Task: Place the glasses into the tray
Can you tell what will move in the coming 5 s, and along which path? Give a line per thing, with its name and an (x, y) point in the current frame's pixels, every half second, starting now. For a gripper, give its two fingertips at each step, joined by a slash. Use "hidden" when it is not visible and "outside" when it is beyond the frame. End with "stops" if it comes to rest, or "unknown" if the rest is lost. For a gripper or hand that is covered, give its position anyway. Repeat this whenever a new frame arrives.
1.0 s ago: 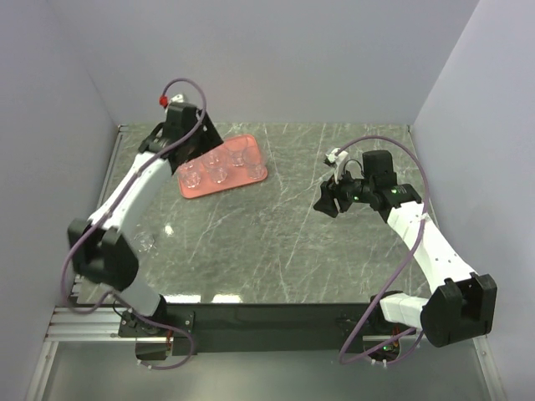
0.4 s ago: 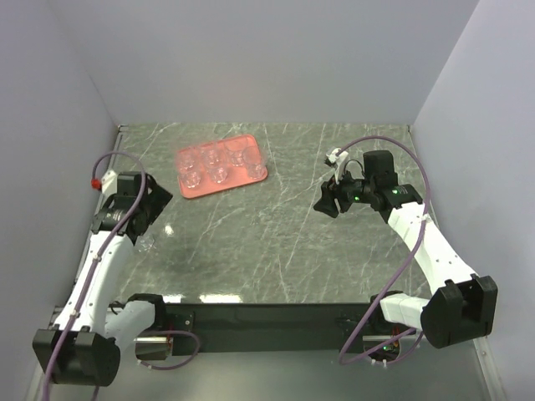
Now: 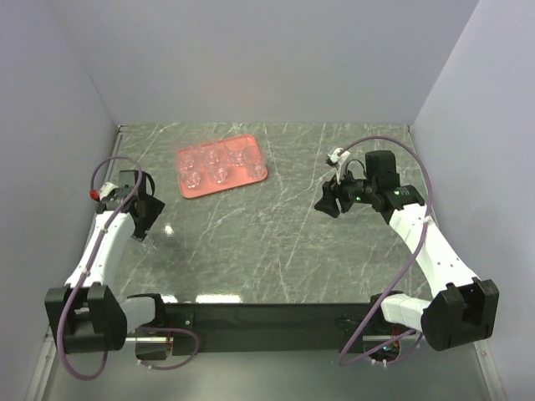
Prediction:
clear glass: (142, 241) (140, 241) (140, 241) (142, 235) (155, 225) (195, 202) (210, 185) (212, 182) stops
clear glass: (217, 171) (217, 171) (217, 171) (217, 171) (217, 171) (217, 171) (217, 171) (221, 169) (225, 164) stops
robot's left gripper: (145, 233)/(158, 213) (141, 230)/(154, 212) (132, 223)/(147, 204) (144, 219)/(147, 216) (155, 212)/(155, 212) (198, 190)/(198, 190) (216, 173)/(216, 173) (220, 172)/(220, 172) (224, 172)/(224, 172) (223, 169)/(230, 170) (203, 159)/(228, 161)
robot's right gripper: (315, 206)/(324, 194) (316, 206)/(325, 194) (316, 206)/(325, 194) (317, 205)/(326, 194) (318, 204)/(327, 193) (319, 204)/(328, 192) (319, 203)/(328, 192) (320, 203)/(329, 192) (320, 203)/(329, 192) (320, 203)/(329, 192) (329, 201)/(340, 190)

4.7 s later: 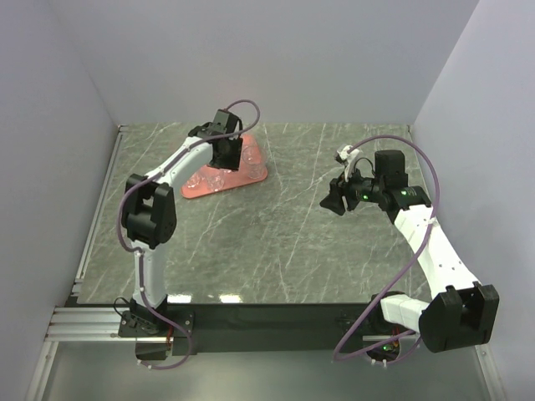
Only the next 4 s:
robot's left gripper: (220, 168)/(234, 170) (186, 163)/(215, 163) (143, 195)/(174, 188) (135, 198)/(166, 189) stops
robot's right gripper: (320, 203)/(330, 192) (334, 200)/(347, 189) (373, 186)/(403, 184) (406, 190)/(439, 202) (406, 196)/(437, 208) (408, 195)/(439, 208) (411, 195)/(443, 209) stops

